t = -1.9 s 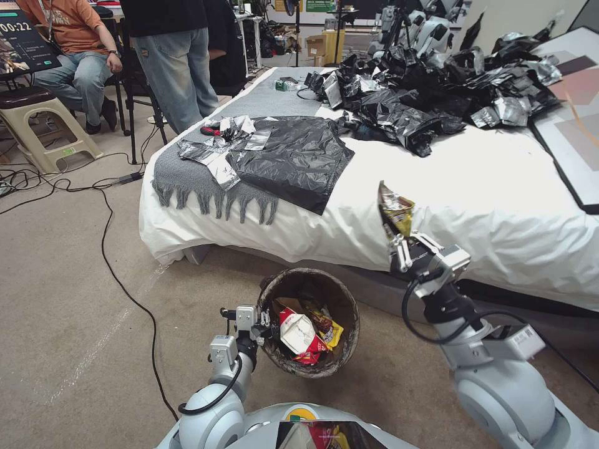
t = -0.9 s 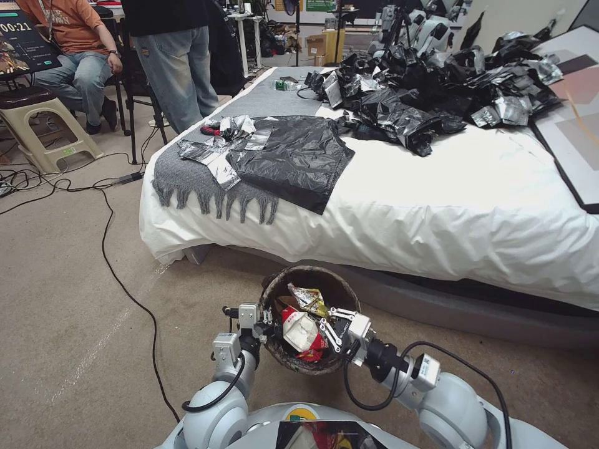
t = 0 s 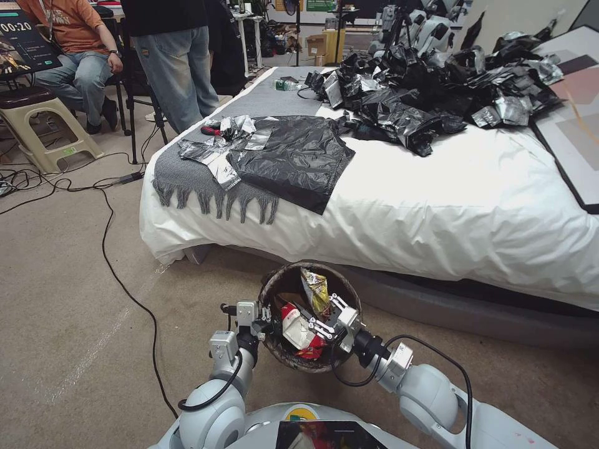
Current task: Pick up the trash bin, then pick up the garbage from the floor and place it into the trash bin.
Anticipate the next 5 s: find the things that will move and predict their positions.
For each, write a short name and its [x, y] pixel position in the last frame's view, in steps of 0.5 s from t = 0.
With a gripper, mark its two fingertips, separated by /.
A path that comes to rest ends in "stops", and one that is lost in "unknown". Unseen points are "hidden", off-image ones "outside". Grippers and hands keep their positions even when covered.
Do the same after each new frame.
yellow and silver snack wrapper: [315, 291] [333, 285] [341, 284] [328, 305] [323, 310] [321, 311] [320, 310] stops
robot's right gripper: [309, 289]/[296, 305] [325, 278]/[299, 308] [337, 273]/[312, 304] [334, 268]/[310, 305] [350, 241]/[317, 277] [445, 202]/[391, 213] [449, 245]/[398, 248] [437, 262]/[389, 264] [433, 264]/[386, 266] [431, 263]/[384, 266] [428, 262]/[381, 266]

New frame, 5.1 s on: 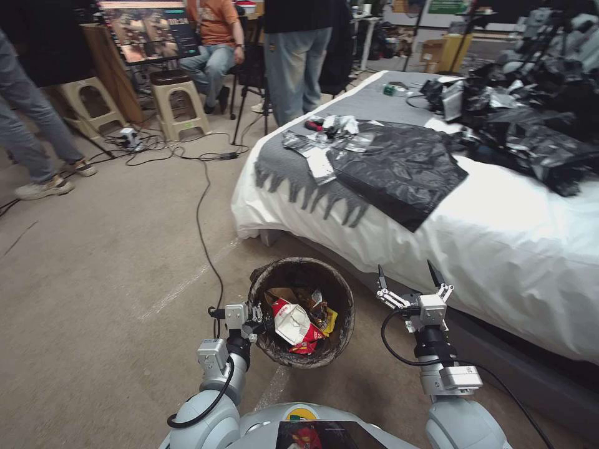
trash bin with dark liner: [302, 312] [302, 311] [301, 311] [301, 311] [301, 311] [299, 305] [296, 296] [293, 286] [280, 284] [273, 289] [274, 293]
yellow and silver snack wrapper: [317, 307] [318, 307] [320, 306] [324, 308] [323, 306] [323, 302] [323, 296] [324, 289] [307, 284] [298, 286] [297, 289]
robot's left gripper: [261, 293]/[261, 293] [261, 292]/[261, 292] [260, 291]/[261, 291] [260, 291]/[261, 291] [260, 292]/[261, 292] [258, 289]/[259, 289] [255, 278]/[256, 278] [254, 277]/[255, 277] [246, 280]/[247, 280] [243, 284]/[243, 284] [244, 288]/[245, 287]
robot's right gripper: [427, 262]/[380, 266] [426, 262]/[379, 266] [425, 261]/[379, 266] [424, 261]/[378, 265] [425, 261]/[378, 265] [425, 262]/[379, 265] [423, 265]/[377, 268] [423, 269]/[376, 272] [414, 274]/[369, 278] [409, 278]/[364, 281] [406, 280]/[361, 283]

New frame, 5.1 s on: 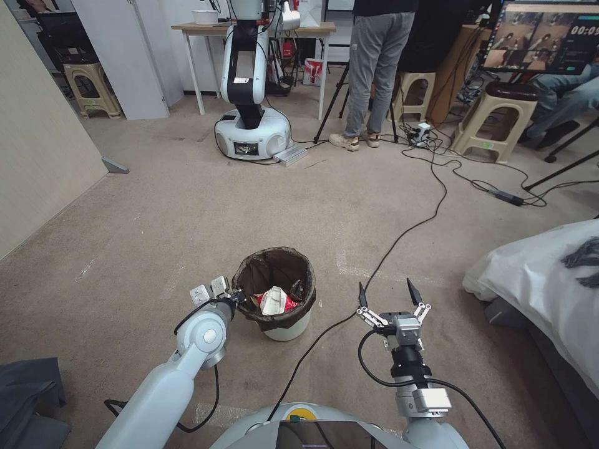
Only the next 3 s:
robot's left gripper: [244, 288]/[245, 287] [245, 288]/[246, 288] [244, 290]/[254, 285] [250, 276]/[272, 264] [254, 255]/[281, 248] [214, 247]/[249, 245] [190, 280]/[229, 277]
robot's right gripper: [405, 280]/[361, 284] [403, 281]/[358, 284] [400, 282]/[356, 286] [397, 284]/[353, 289] [397, 286]/[353, 289] [426, 277]/[379, 274] [445, 278]/[397, 272]

